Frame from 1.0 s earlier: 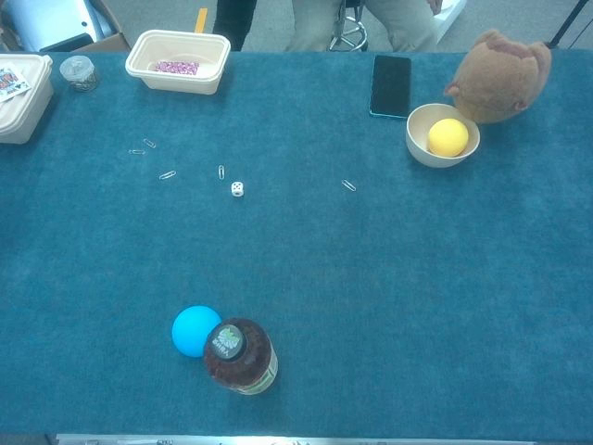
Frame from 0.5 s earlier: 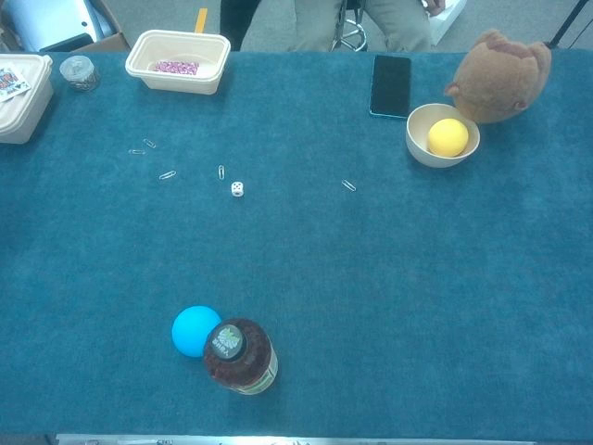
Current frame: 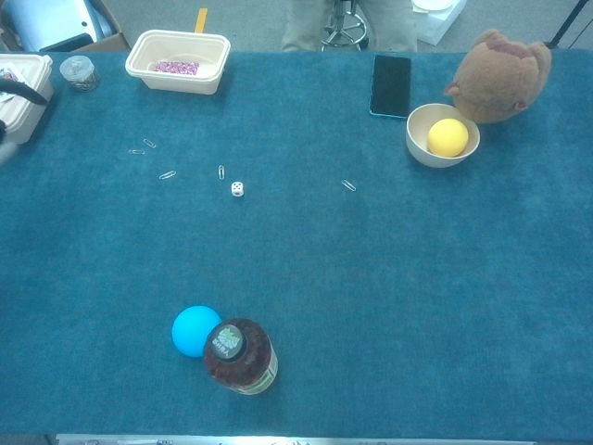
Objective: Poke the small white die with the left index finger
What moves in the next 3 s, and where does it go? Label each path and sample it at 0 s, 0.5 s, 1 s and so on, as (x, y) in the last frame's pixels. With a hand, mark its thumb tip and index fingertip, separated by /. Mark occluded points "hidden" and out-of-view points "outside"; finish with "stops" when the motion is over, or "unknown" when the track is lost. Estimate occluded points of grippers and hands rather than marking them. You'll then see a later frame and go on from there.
robot hand: (18, 146)/(47, 103) (101, 185)/(141, 153) (155, 217)/(196, 180) (183, 226)/(221, 191) (200, 226)/(236, 194) (201, 217)/(237, 185) (194, 198)/(229, 163)

